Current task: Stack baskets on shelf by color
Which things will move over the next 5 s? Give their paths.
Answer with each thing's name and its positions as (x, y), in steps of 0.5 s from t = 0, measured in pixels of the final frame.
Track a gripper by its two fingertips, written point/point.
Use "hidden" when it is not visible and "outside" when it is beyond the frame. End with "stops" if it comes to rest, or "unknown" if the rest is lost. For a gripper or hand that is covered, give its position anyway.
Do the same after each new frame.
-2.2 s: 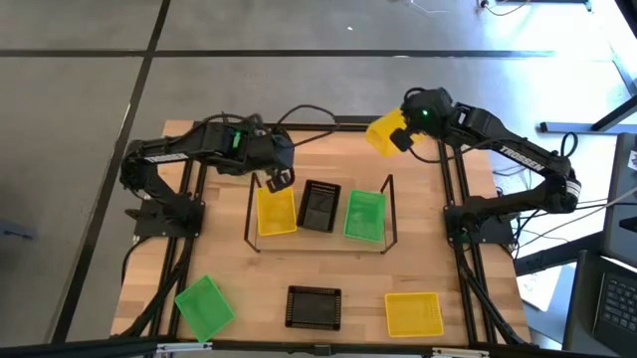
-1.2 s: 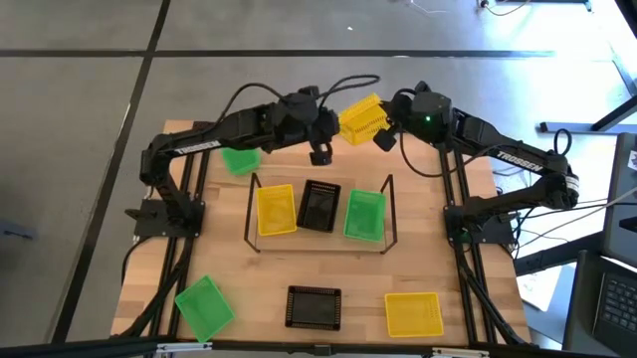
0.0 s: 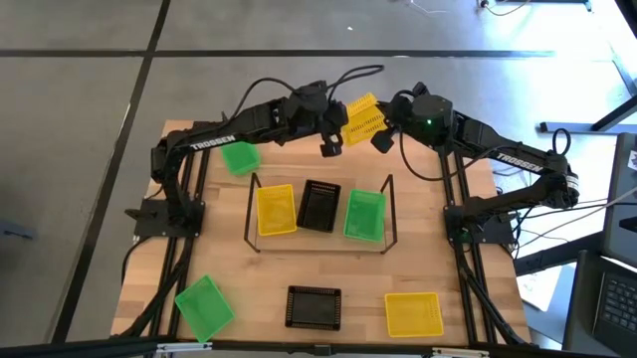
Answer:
yellow plastic basket: (362, 119) (362, 118) (362, 117) (362, 116) (360, 119) (358, 123) (353, 127) (326, 136) (301, 168) (292, 186) (291, 187)
robot's left gripper: (346, 112)/(347, 116) (349, 117)/(350, 122) (346, 112)/(347, 116) (346, 111)/(347, 115) (346, 112)/(346, 113) (346, 113)/(346, 113) (334, 120)/(334, 120) (310, 122)/(310, 122) (292, 152)/(292, 152) (288, 176)/(288, 176) (292, 177)/(292, 177)
robot's right gripper: (377, 104)/(377, 104) (377, 104)/(377, 104) (377, 103)/(377, 103) (376, 103)/(376, 103) (376, 103)/(376, 103) (375, 104)/(376, 102) (373, 108)/(377, 103) (372, 117)/(376, 112) (376, 116)/(379, 111) (371, 123)/(374, 117) (368, 130)/(370, 124)

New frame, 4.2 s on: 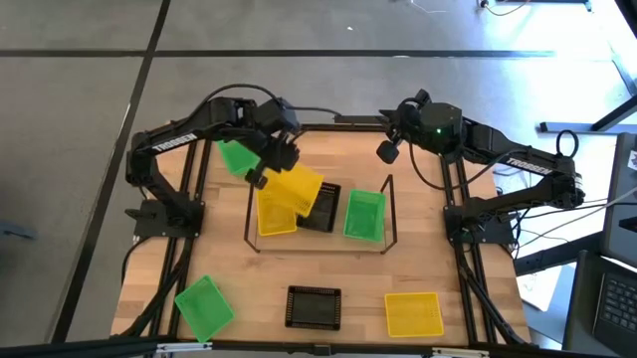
yellow plastic basket: (293, 186) (292, 187) (291, 187) (289, 185) (287, 175) (286, 182) (282, 196) (283, 200) (284, 203) stops
robot's left gripper: (291, 166)/(291, 166) (288, 176)/(288, 176) (293, 177)/(293, 177) (271, 179)/(271, 179) (269, 173)/(269, 173) (267, 191)/(267, 191) (259, 200)/(259, 200) (263, 205)/(263, 205) (268, 205)/(270, 205) (267, 202)/(271, 203) (270, 198)/(270, 198)
robot's right gripper: (376, 116)/(379, 111) (368, 129)/(371, 123) (368, 130)/(370, 124) (368, 130)/(370, 124) (369, 126)/(372, 120) (371, 119)/(374, 113) (370, 115)/(373, 110) (369, 114)/(372, 109) (369, 114)/(372, 109) (369, 114)/(372, 109) (374, 109)/(377, 103)

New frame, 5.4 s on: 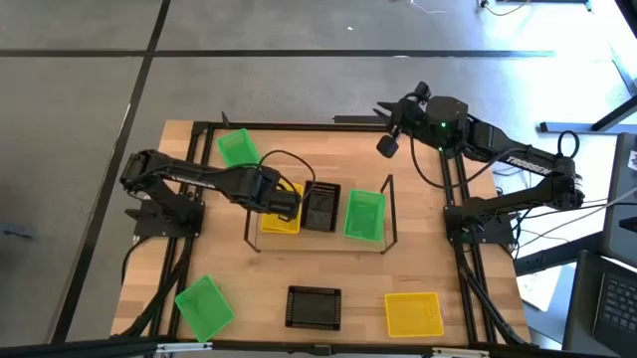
robot's left gripper: (267, 200)/(267, 200) (267, 204)/(267, 204) (268, 182)/(268, 182) (264, 166)/(264, 166) (242, 157)/(242, 157) (236, 159)/(236, 159) (235, 183)/(235, 183) (235, 193)/(235, 193) stops
robot's right gripper: (374, 109)/(377, 103) (374, 109)/(377, 103) (380, 133)/(381, 126) (392, 151)/(392, 144) (365, 205)/(363, 199) (350, 252)/(349, 246) (337, 273)/(336, 267) (327, 280)/(327, 275) (329, 293)/(329, 288) (327, 293)/(327, 287) (324, 292)/(323, 287)

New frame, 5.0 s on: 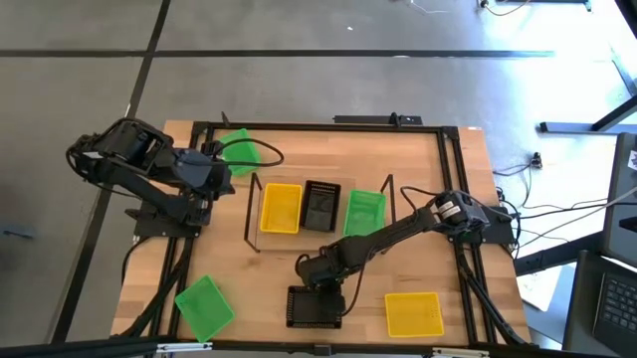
black plastic basket: (315, 307) (316, 304) (318, 300) (315, 249) (314, 200) (316, 188) (318, 197) (317, 204) stops
robot's left gripper: (235, 193)/(235, 193) (235, 193)/(235, 193) (235, 193)/(235, 193) (235, 193)/(235, 193) (236, 192)/(236, 192) (238, 192)/(238, 192) (237, 192)/(237, 192) (237, 192)/(237, 192) (237, 192)/(237, 192) (237, 168)/(237, 168) (234, 143)/(234, 143)
robot's right gripper: (324, 292)/(323, 287) (321, 292)/(321, 291) (329, 289)/(329, 289) (328, 245)/(328, 245) (332, 199)/(332, 199) (334, 198)/(334, 198) (335, 204)/(336, 204) (331, 211)/(334, 211) (331, 209)/(336, 209) (330, 190)/(335, 188) (338, 171)/(341, 168)

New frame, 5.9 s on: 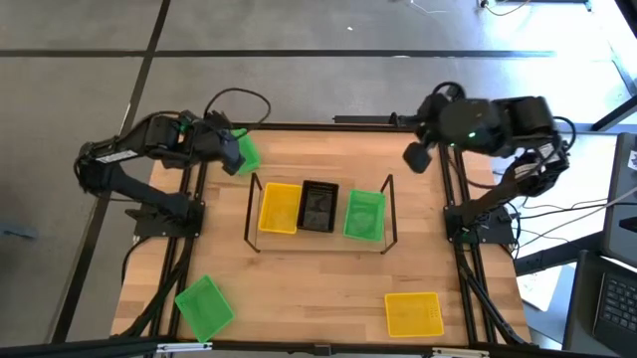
green plastic basket: (238, 152) (238, 152) (238, 152) (238, 152) (238, 152) (238, 152) (238, 152) (238, 152) (238, 152) (238, 149) (254, 140)
robot's left gripper: (226, 136)/(226, 136) (221, 128)/(221, 128) (227, 125)/(227, 125) (227, 125)/(227, 125) (231, 128)/(235, 129) (249, 142)/(253, 141) (255, 145)/(258, 144) (254, 146)/(257, 145) (255, 149)/(258, 149) (256, 153)/(258, 152) (263, 153)/(263, 153)
robot's right gripper: (402, 122)/(402, 121) (413, 112)/(414, 111) stops

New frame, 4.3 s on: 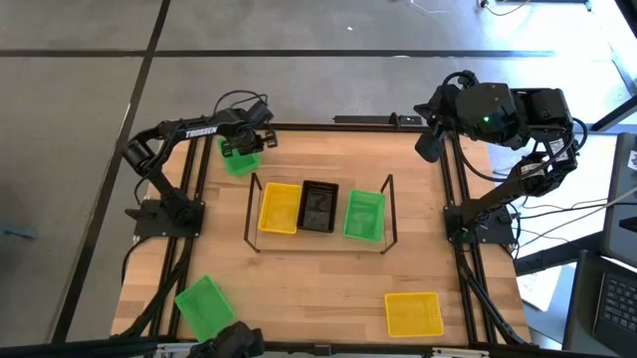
green plastic basket: (238, 152) (239, 145) (278, 133) (332, 132) (334, 137) (333, 142) (332, 146) (333, 146) (336, 146) stops
robot's left gripper: (255, 152)/(258, 151) (257, 152)/(257, 152) (284, 145)/(284, 145) (317, 146)/(317, 146) (317, 150)/(317, 150) (315, 153)/(315, 153) (316, 160)/(316, 160) (316, 161)/(316, 161) (317, 160)/(317, 160) (321, 153)/(320, 156) (324, 152)/(323, 157)
robot's right gripper: (414, 109)/(415, 108) (414, 109)/(415, 108) (414, 109)/(415, 108) (411, 115)/(411, 114) (386, 149)/(386, 141) (363, 158)/(360, 151) (351, 161)/(347, 155) (352, 165)/(348, 159) (348, 166)/(347, 165) stops

